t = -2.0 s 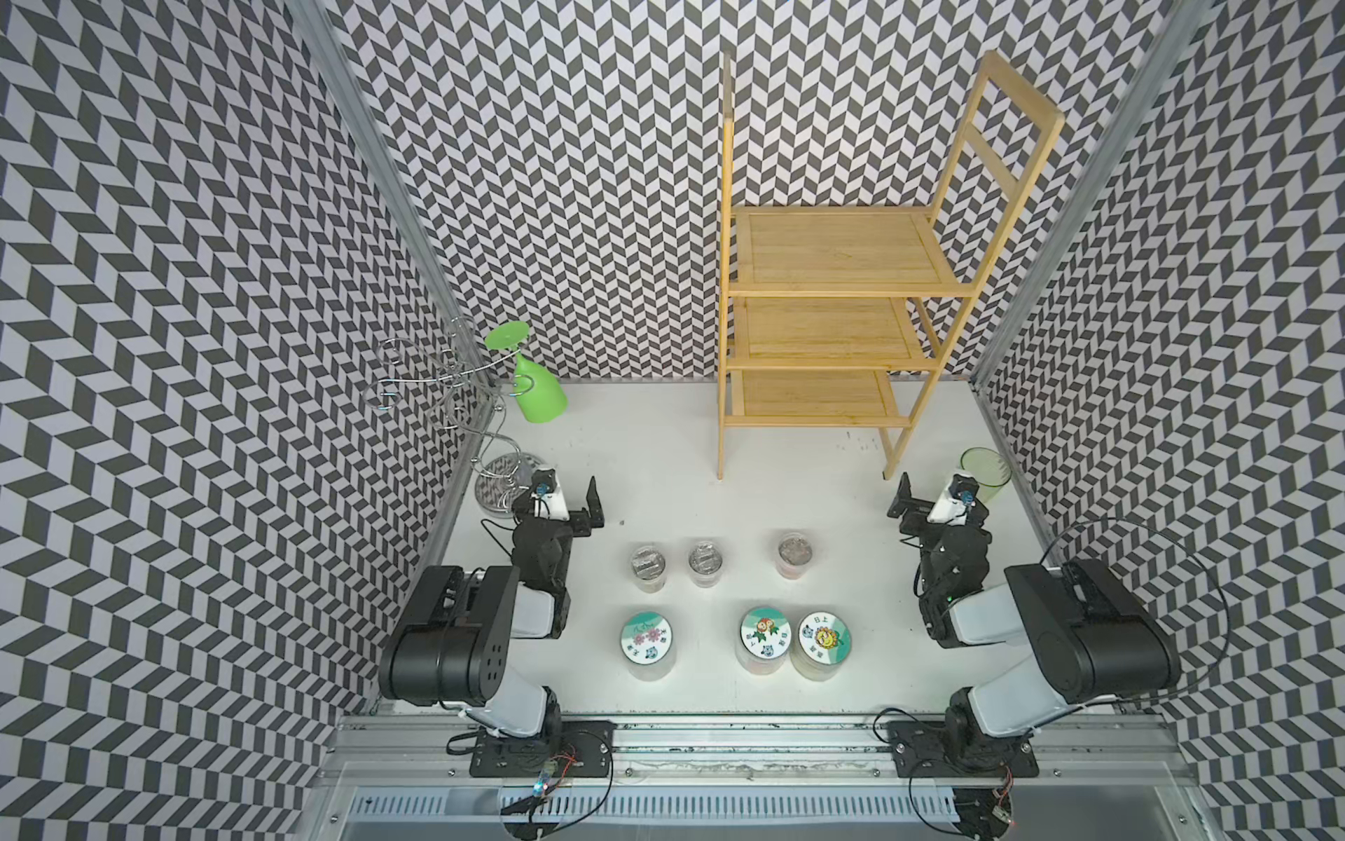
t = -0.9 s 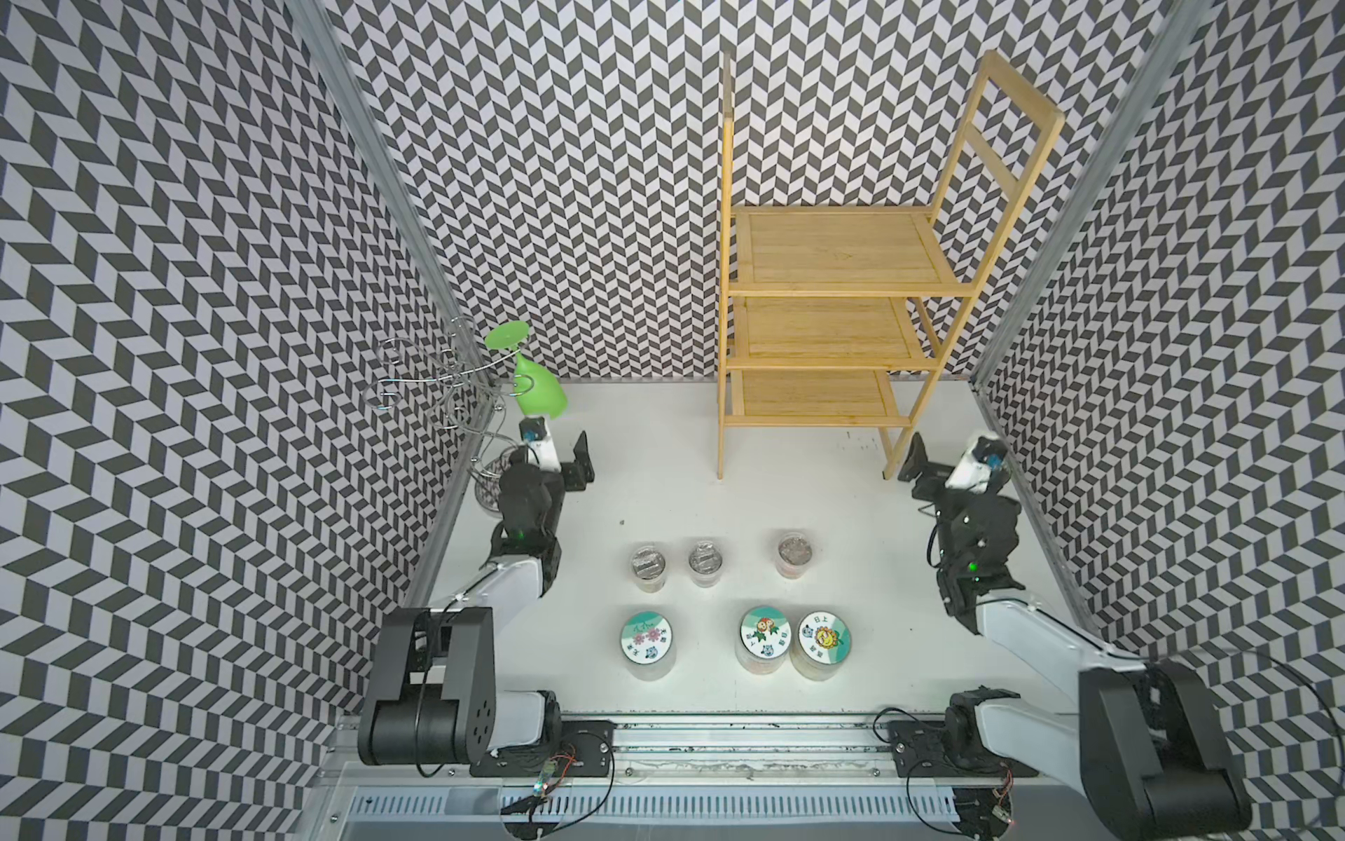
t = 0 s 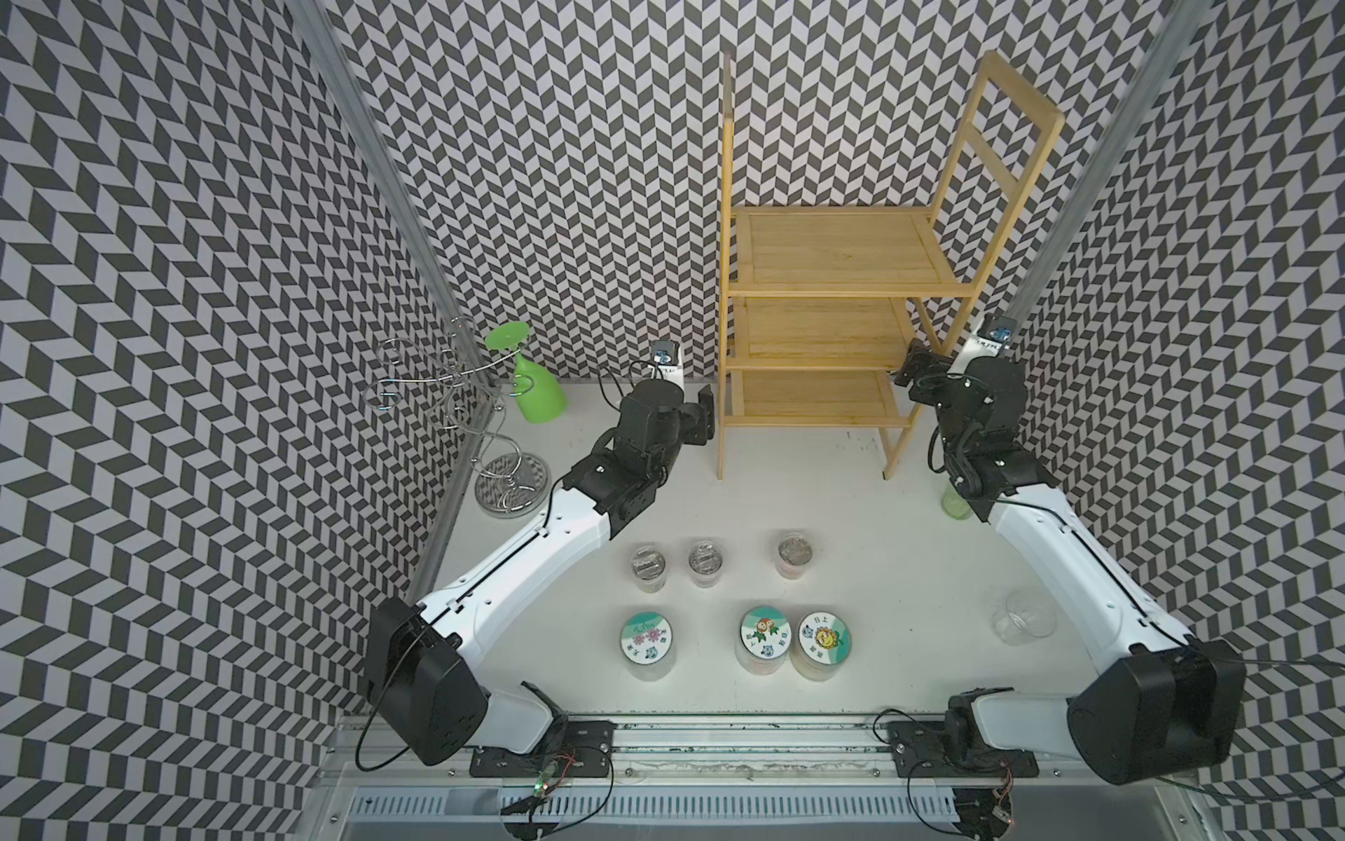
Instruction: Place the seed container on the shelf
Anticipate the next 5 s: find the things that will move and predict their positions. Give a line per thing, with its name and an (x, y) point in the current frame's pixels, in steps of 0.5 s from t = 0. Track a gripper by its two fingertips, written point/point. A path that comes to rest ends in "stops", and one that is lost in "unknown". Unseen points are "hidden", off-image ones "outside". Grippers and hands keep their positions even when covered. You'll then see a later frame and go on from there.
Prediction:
wooden three-tier shelf: (847, 294) (847, 294) (844, 292) (838, 289) (820, 289) (765, 303) (717, 333) (714, 335) (727, 327) (721, 330) (700, 344)
robot's left gripper: (665, 385)/(708, 388) (668, 365)/(706, 367) (696, 352)/(733, 356) (704, 322)/(748, 326) (649, 332)/(698, 333) (545, 358)/(600, 350) (514, 383)/(571, 372) (511, 394)/(568, 383) (507, 401)/(564, 389) stops
robot's right gripper: (913, 341)/(973, 358) (913, 331)/(964, 340) (934, 323)/(952, 327) (928, 325)/(936, 326) (914, 327)/(922, 327) (863, 338)/(871, 337) (817, 362)/(825, 361) (819, 365)/(828, 365) (831, 378)/(840, 378) (834, 382)/(842, 383) (821, 382)/(830, 382)

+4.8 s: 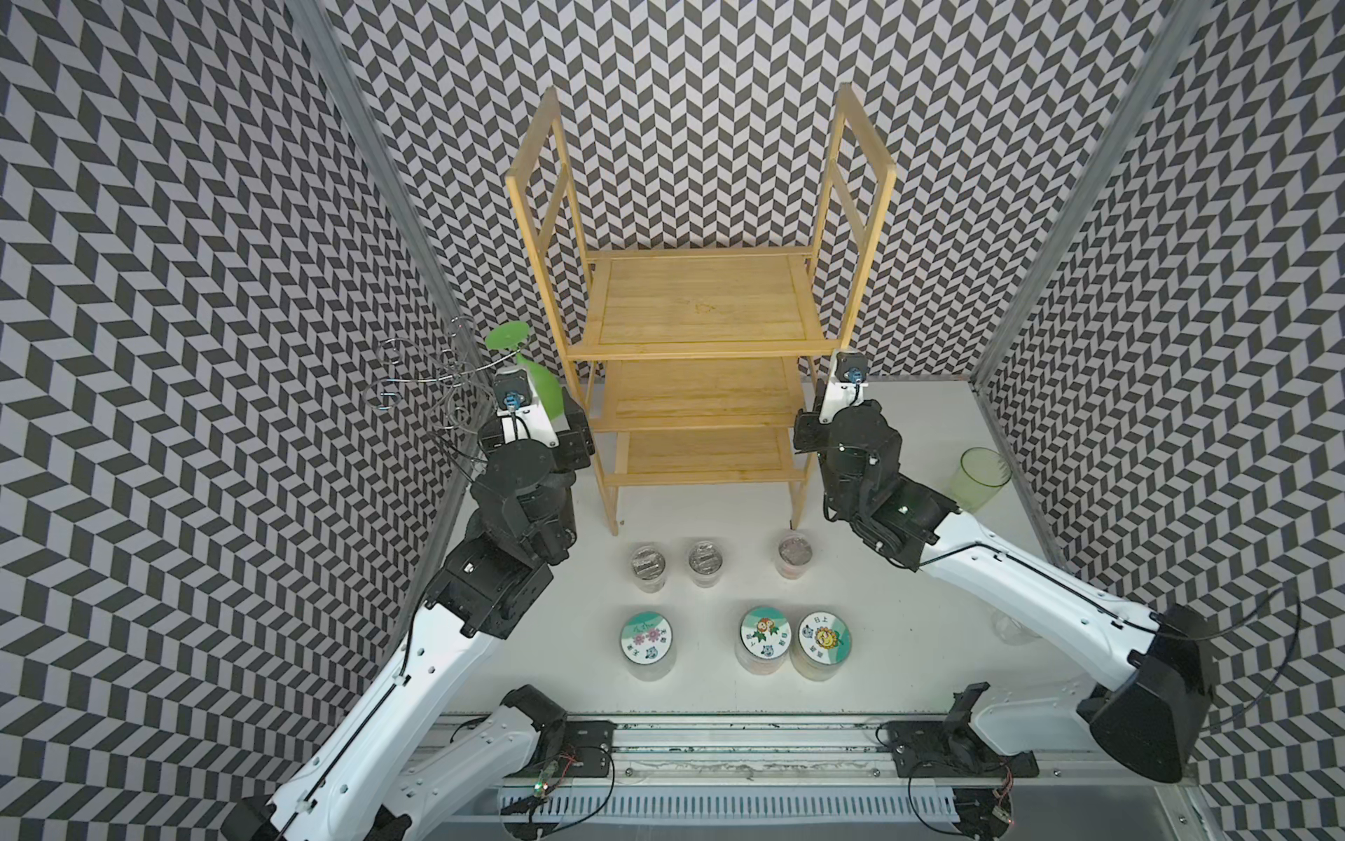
robot's left gripper: (508, 403)/(565, 392) (507, 409)/(565, 397) (503, 410)/(563, 398) (511, 428)/(569, 415) (529, 453)/(584, 443) (556, 484)/(609, 477) (569, 502)/(620, 495) stops
robot's right gripper: (822, 381)/(830, 381) (820, 382)/(835, 383) (818, 371)/(867, 377) (823, 410)/(892, 421) (804, 510)/(868, 520) (811, 589)/(877, 600) (806, 631)/(869, 632) (794, 642)/(854, 639) stops

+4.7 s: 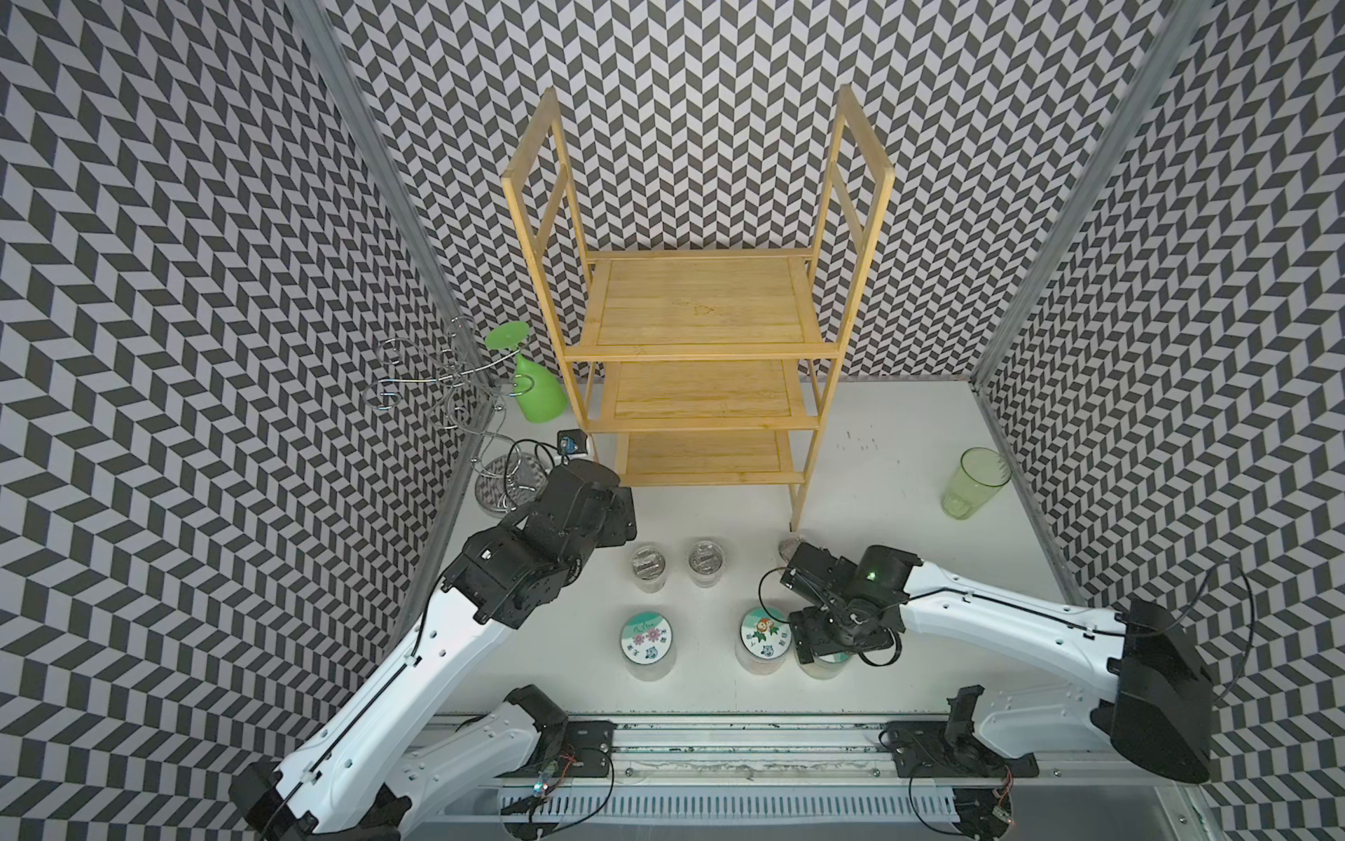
seed jar with yellow label: (822, 645) (824, 645) (828, 645) (817, 612) (793, 570) (760, 508) (741, 455) (746, 467) (757, 494) (762, 510) (762, 517)
robot's left gripper: (576, 500)/(627, 496) (578, 497)/(630, 494) (578, 495)/(630, 492) (579, 492)/(631, 490) (579, 489)/(631, 487) (562, 481)/(616, 476) (556, 481)/(610, 473) (557, 497)/(613, 503) (602, 495)/(652, 537) (688, 501)/(722, 570) (720, 502)/(752, 574)
robot's right gripper: (801, 649)/(855, 639) (802, 652)/(857, 641) (806, 652)/(858, 643) (796, 619)/(849, 609) (784, 589)/(838, 581) (740, 520)/(796, 513) (726, 464)/(784, 453) (712, 485)/(769, 471) (741, 503)/(792, 498) (759, 514)/(806, 514) (754, 519)/(799, 517)

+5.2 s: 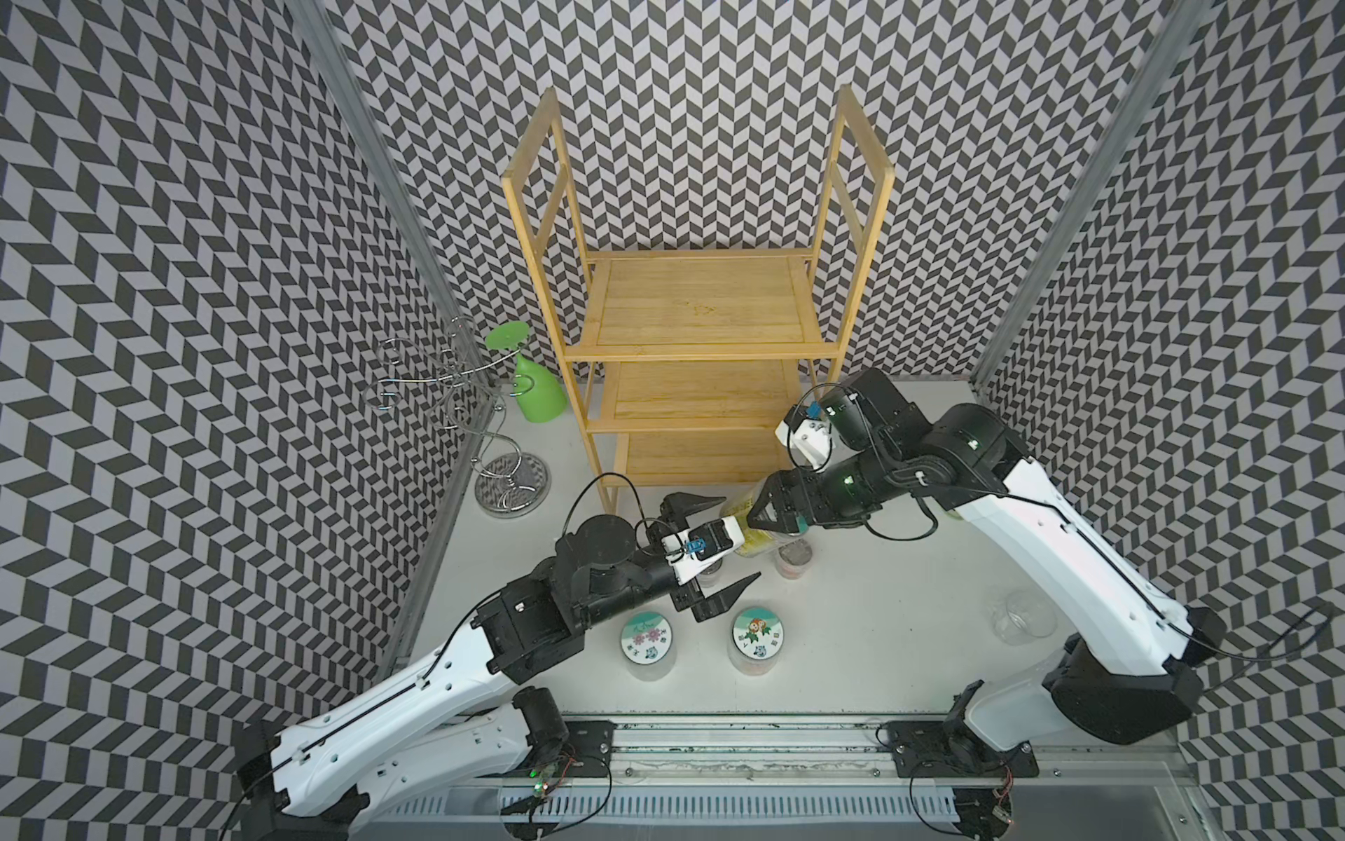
seed jar with yellow label: (761, 519) (756, 531) (752, 540) (750, 540) (744, 540) (729, 545) (696, 484) (701, 396) (700, 330) (652, 288) (629, 275)
robot's left gripper: (726, 501)/(758, 573) (733, 496)/(765, 566) (740, 500)/(770, 570) (742, 504)/(767, 564) (736, 506)/(761, 564) (723, 511)/(749, 567) (676, 454)/(720, 506) (672, 370)/(732, 411) (667, 313)/(737, 336) (612, 270)/(681, 284) (599, 262)/(664, 274)
robot's right gripper: (751, 522)/(796, 519) (743, 535)/(787, 529) (736, 547)/(780, 538) (735, 547)/(778, 538) (730, 542)/(777, 532) (742, 513)/(792, 508) (793, 502)/(848, 502) (805, 525)/(862, 522) (818, 531)/(874, 527) (826, 525)/(882, 520) (827, 520)/(882, 516)

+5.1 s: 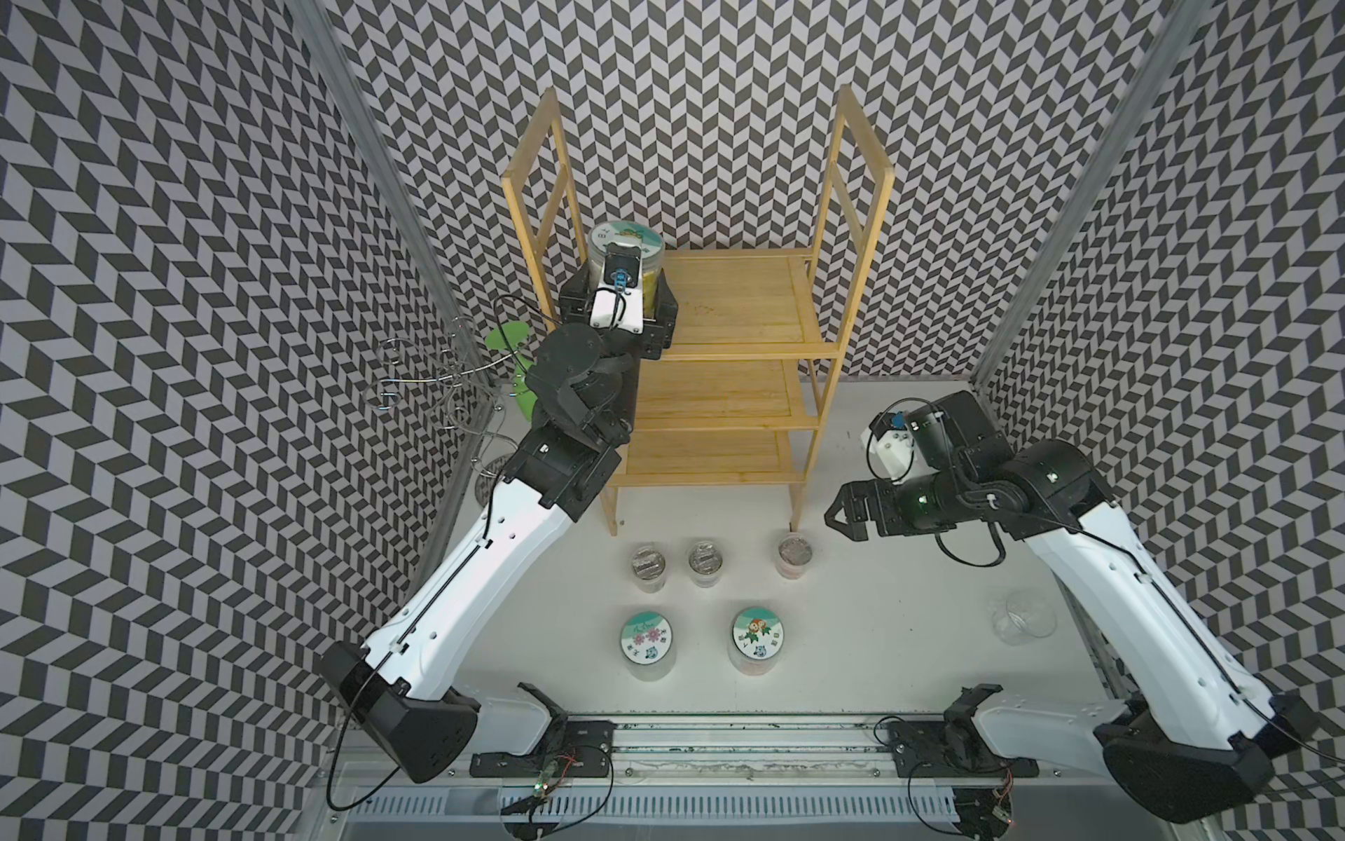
robot's left gripper: (594, 261)/(659, 272) (593, 261)/(657, 270) (592, 269)/(659, 277) (589, 269)/(661, 277) (591, 268)/(664, 276) (588, 278)/(665, 287) (581, 281)/(660, 288) (564, 293)/(648, 299) (552, 354)/(634, 365) (551, 432)/(621, 440) (548, 472)/(612, 471)
robot's right gripper: (827, 519)/(882, 515) (827, 517)/(882, 513) (829, 516)/(883, 512) (827, 516)/(882, 512) (827, 515)/(882, 512) (827, 513)/(882, 510) (826, 510)/(881, 507) (826, 510)/(881, 507) (827, 513)/(881, 509) (821, 551)/(876, 540) (793, 623)/(847, 594)

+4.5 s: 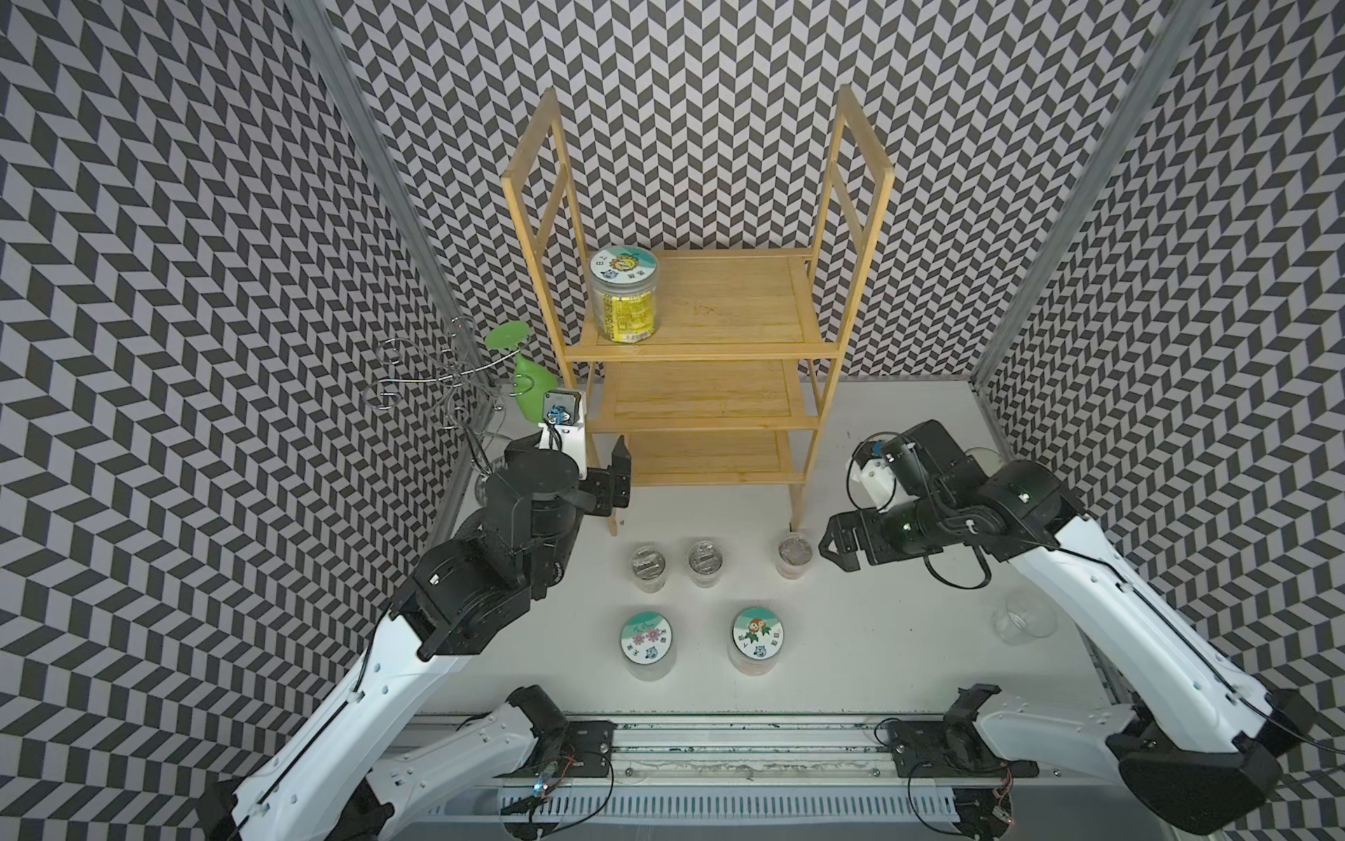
seed jar with red label: (757, 639) (757, 639) (757, 639) (757, 639) (757, 639) (757, 639) (757, 639) (757, 639) (761, 632) (771, 595) (780, 574)
robot's left gripper: (551, 432)/(621, 440) (548, 472)/(612, 471) (556, 502)/(618, 497) (568, 523)/(627, 516) (568, 526)/(628, 518) (556, 521)/(618, 513) (556, 522)/(620, 514) (557, 521)/(620, 514) (558, 520)/(622, 515) (575, 503)/(636, 522) (635, 512)/(678, 562)
robot's right gripper: (821, 551)/(876, 540) (793, 623)/(847, 594) (766, 659)/(821, 624) (751, 661)/(806, 629) (738, 653)/(794, 626) (731, 651)/(785, 624) (731, 651)/(783, 623) (737, 660)/(786, 633) (742, 659)/(787, 632) (747, 610)/(795, 589) (770, 575)/(817, 566)

